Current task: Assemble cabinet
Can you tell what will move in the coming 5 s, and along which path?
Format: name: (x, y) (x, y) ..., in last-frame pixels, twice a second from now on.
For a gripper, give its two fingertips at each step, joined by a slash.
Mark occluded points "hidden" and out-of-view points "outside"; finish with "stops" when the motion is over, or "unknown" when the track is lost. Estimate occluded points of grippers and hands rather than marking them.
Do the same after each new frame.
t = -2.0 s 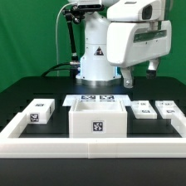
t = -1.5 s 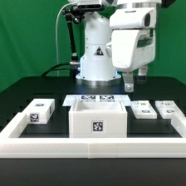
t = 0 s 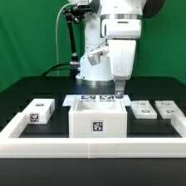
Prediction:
white cabinet body: (98, 119) (98, 119) (98, 119) (98, 119) (99, 118) (99, 117) (96, 116) (100, 117) (116, 121) (125, 122) (145, 125)
gripper: (118, 97)/(116, 90) (114, 100)/(113, 92) (108, 104)/(108, 95) (108, 111)/(109, 101) (108, 112)/(108, 104) (108, 109)/(108, 108) (108, 108)/(108, 108) (112, 110)/(112, 109) (125, 112)/(125, 112) (133, 114)/(133, 113) (157, 117)/(157, 117)

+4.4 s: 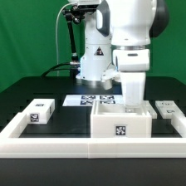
white cabinet body: (120, 121) (142, 124) (155, 126) stops
gripper: (129, 113)/(129, 113) (153, 117)/(152, 116) (161, 118)/(161, 117) (163, 121)/(159, 115) (164, 124)/(157, 112) (164, 119)/(157, 108) (163, 101)/(158, 93) (164, 101)/(161, 92) (169, 99)/(166, 90) (171, 105)/(168, 96) (170, 112)/(167, 102)

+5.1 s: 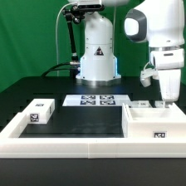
white cabinet door with handle: (169, 110) (169, 110) (169, 110) (167, 105) (163, 99) (160, 96) (158, 99) stops
gripper: (170, 112)/(167, 102) (169, 109)/(168, 105) (168, 108)/(167, 107) (167, 104)/(166, 103) (160, 91)/(160, 91) (159, 94)/(159, 93) (157, 96)/(157, 96) stops

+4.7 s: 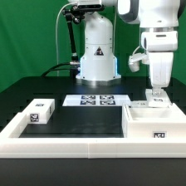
white cabinet body: (154, 126) (154, 126) (154, 127) (153, 127) (153, 127) (153, 127) (152, 126) (151, 125) stops
white cabinet door with handle: (158, 99) (158, 99) (155, 98) (155, 99) (155, 99) (156, 100) (158, 101) (159, 104) (160, 108) (162, 110) (163, 112)
gripper: (157, 96)/(156, 95) (156, 96)/(156, 95) (154, 95)/(153, 94) (153, 94)/(153, 94) (153, 94)/(152, 93) (155, 97)/(154, 96) (156, 99)/(156, 98) (158, 103)/(158, 102) (159, 104)/(159, 103) (159, 106)/(159, 105) (160, 111)/(160, 110)

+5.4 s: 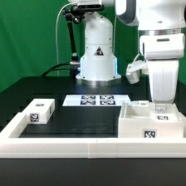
gripper: (160, 112)/(160, 111) (161, 114)/(160, 109) (161, 118)/(159, 106) (161, 110)/(159, 99) (152, 94)/(149, 85) (151, 95)/(149, 86) (147, 92)/(145, 85) (146, 103)/(144, 94) (145, 104)/(144, 96) (145, 109)/(144, 99) (145, 106)/(144, 102)

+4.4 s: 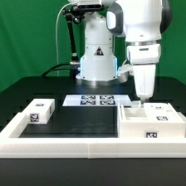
white cabinet door with handle: (144, 110) (144, 110) (144, 110) (142, 109) (135, 102) (130, 97) (130, 99) (132, 101) (131, 101) (133, 102) (133, 104)
gripper: (145, 109)/(144, 99) (145, 107)/(144, 101) (144, 106)/(144, 105) (144, 103)/(144, 103) (136, 89)/(136, 88) (131, 90)/(132, 89) (132, 94)/(132, 93) (133, 94)/(133, 93) (132, 94)/(132, 94) (132, 96)/(132, 95) (132, 98)/(132, 97)

